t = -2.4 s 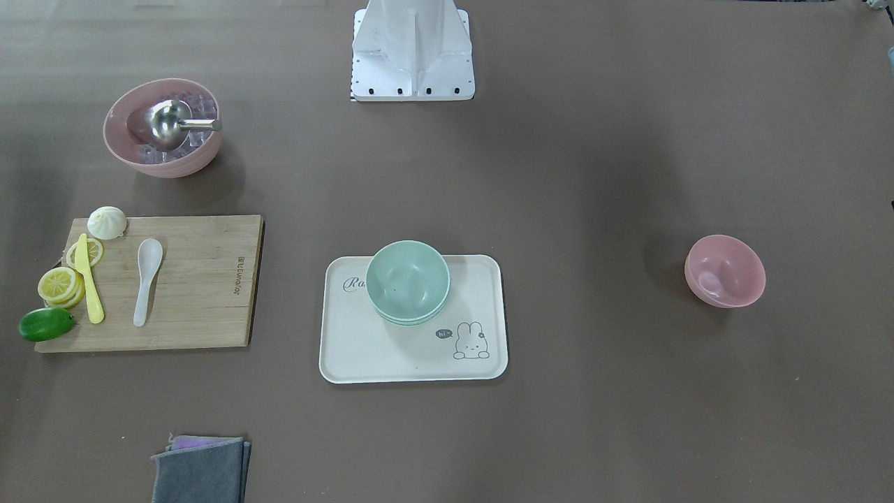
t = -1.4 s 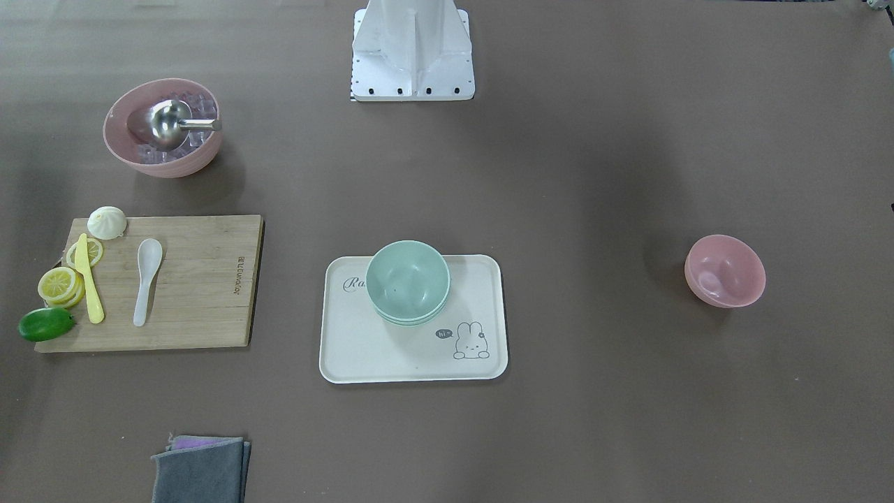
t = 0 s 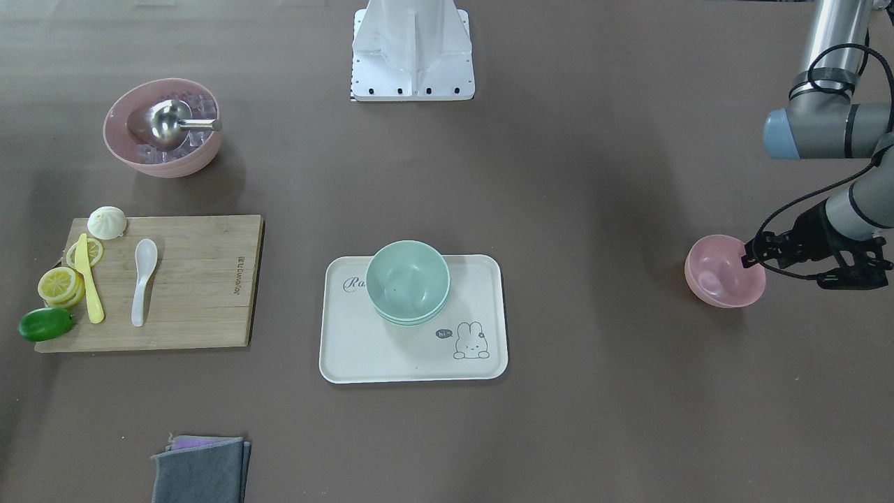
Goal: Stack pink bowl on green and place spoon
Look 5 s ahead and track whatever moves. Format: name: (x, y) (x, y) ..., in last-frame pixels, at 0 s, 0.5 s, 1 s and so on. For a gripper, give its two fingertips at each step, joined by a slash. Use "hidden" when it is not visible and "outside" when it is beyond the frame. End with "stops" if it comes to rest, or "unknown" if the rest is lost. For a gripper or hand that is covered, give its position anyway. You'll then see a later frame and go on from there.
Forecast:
small pink bowl: (725, 271) (697, 272) (669, 274) (550, 268) (416, 261) (401, 260) (407, 275) stops
white spoon: (145, 277) (145, 277) (145, 277) (145, 277) (145, 277) (145, 277) (145, 277) (145, 277) (146, 279) (147, 283) (171, 286)
wooden cutting board: (155, 284) (155, 284) (155, 284) (155, 284) (155, 284) (155, 284) (155, 284) (155, 284) (162, 284) (176, 285) (179, 285)
white bun: (106, 222) (106, 222) (106, 222) (106, 222) (106, 222) (106, 222) (106, 222) (106, 222) (113, 223) (127, 225) hidden
yellow plastic knife: (88, 278) (88, 278) (88, 278) (88, 278) (88, 278) (88, 278) (88, 278) (88, 278) (95, 279) (110, 280) (113, 281)
stack of lemon slices: (60, 288) (60, 288) (60, 288) (60, 288) (60, 288) (60, 288) (60, 288) (60, 288) (67, 288) (82, 289) (85, 289)
green lime: (46, 324) (46, 324) (46, 324) (46, 324) (46, 324) (46, 324) (46, 324) (46, 324) (53, 325) (69, 327) (73, 327)
robot's left gripper: (778, 266)/(741, 264) (754, 272)/(737, 271) (706, 276)/(704, 276) (542, 263)/(540, 263) (458, 257)/(455, 257) (442, 258)/(439, 258) (451, 264)/(433, 263) (478, 262)/(427, 260) (489, 257)/(438, 255) stops
robot's right gripper: outside outside outside (86, 283)/(28, 290) (117, 279)/(61, 287) (122, 278)/(66, 285) (129, 276)/(75, 283) (151, 273)/(100, 279) (162, 282)/(125, 285) (164, 285)/(140, 288) (157, 289)/(153, 289)

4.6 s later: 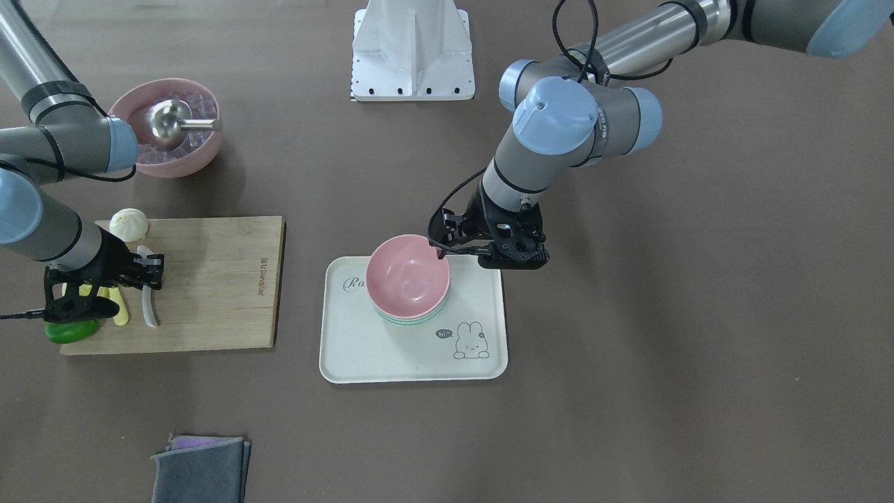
white spoon: (147, 284) (177, 287) (210, 291) (280, 293) (349, 296) (401, 298) stops
robot's left gripper: (492, 256)/(440, 253) (493, 255)/(442, 253) (567, 247)/(517, 241) (677, 241)/(627, 231) (688, 241)/(638, 231) (707, 242)/(657, 233) (783, 244)/(728, 232) outside/(838, 208) outside/(854, 193) outside/(862, 198) outside/(861, 200)
robot's right gripper: (162, 286)/(147, 288) (157, 289)/(153, 290) (229, 295)/(225, 295) (374, 292)/(370, 292) (409, 297)/(404, 296) (315, 289)/(275, 286) (75, 293)/(17, 301) outside outside outside outside

